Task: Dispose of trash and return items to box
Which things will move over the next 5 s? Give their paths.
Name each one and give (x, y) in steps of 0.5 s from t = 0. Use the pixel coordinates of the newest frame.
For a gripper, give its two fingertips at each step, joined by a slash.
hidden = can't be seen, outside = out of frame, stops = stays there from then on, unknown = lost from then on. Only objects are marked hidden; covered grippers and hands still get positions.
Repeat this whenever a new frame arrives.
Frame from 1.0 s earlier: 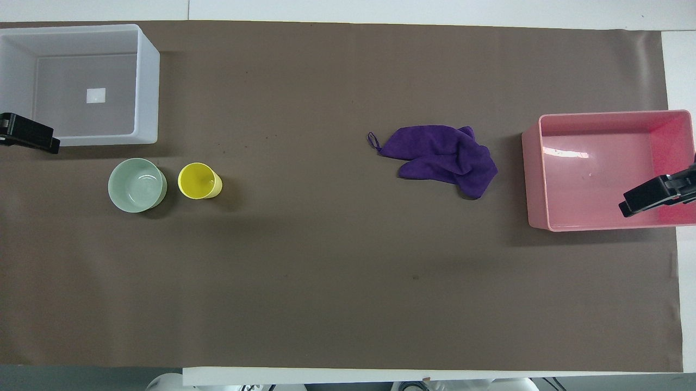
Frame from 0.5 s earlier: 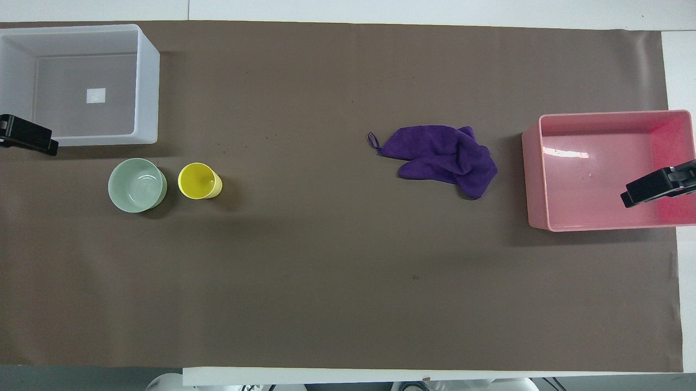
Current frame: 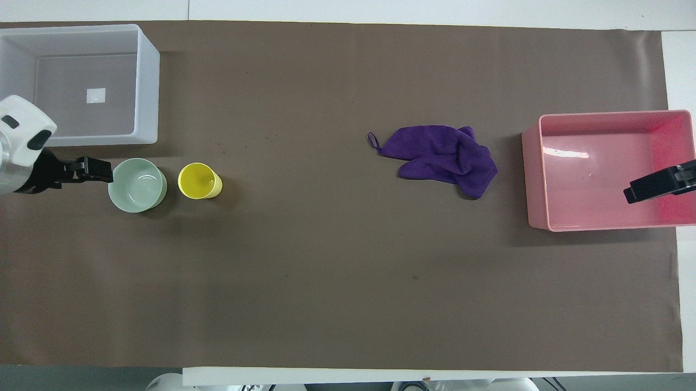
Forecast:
pale green bowl: (137, 186) (137, 186) (137, 186) (136, 186) (120, 177) (82, 124) (86, 86) (93, 84) (98, 87) stops
purple cloth: (442, 157) (442, 157) (442, 157) (442, 157) (449, 155) (488, 155) (564, 157) (605, 169) (616, 188) (597, 191) (596, 192)
robot's left gripper: (106, 174)/(57, 180) (129, 193)/(88, 201) (134, 194)/(103, 199) (123, 196)/(114, 198) (84, 183)/(83, 183) (46, 129)/(45, 130) (56, 84)/(55, 84) (64, 92)/(63, 93) (74, 91)/(70, 93) (59, 82)/(18, 96) (166, 155)/(121, 166)
robot's right gripper: (687, 183)/(630, 196) (570, 152)/(522, 164) (508, 131)/(468, 141) (469, 139)/(434, 150) (459, 148)/(447, 151) (501, 147)/(496, 148) (578, 149)/(573, 150) (650, 161)/(644, 161) (634, 183)/(630, 183) (628, 181)/(607, 182) (636, 164)/(589, 169)

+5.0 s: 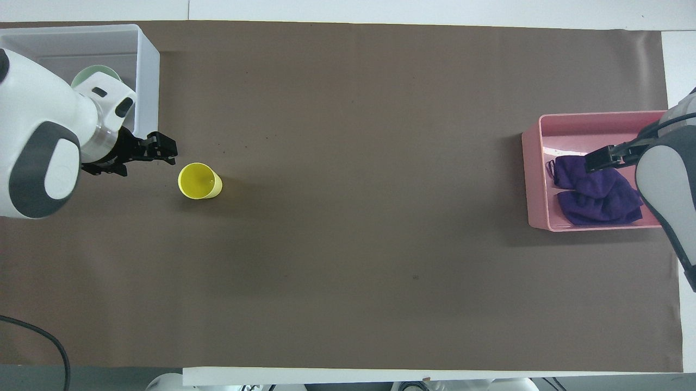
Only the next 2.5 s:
yellow cup: (200, 181) (200, 181) (184, 168) (79, 95) (89, 78) (93, 79)
robot's left gripper: (169, 157)/(125, 168) (189, 182)/(160, 190) (170, 174)/(168, 175) (49, 94)/(47, 95) (77, 84)/(76, 85) (74, 81)/(47, 89)
robot's right gripper: (635, 163)/(587, 168) (639, 160)/(583, 167) (662, 184)/(603, 192) stops

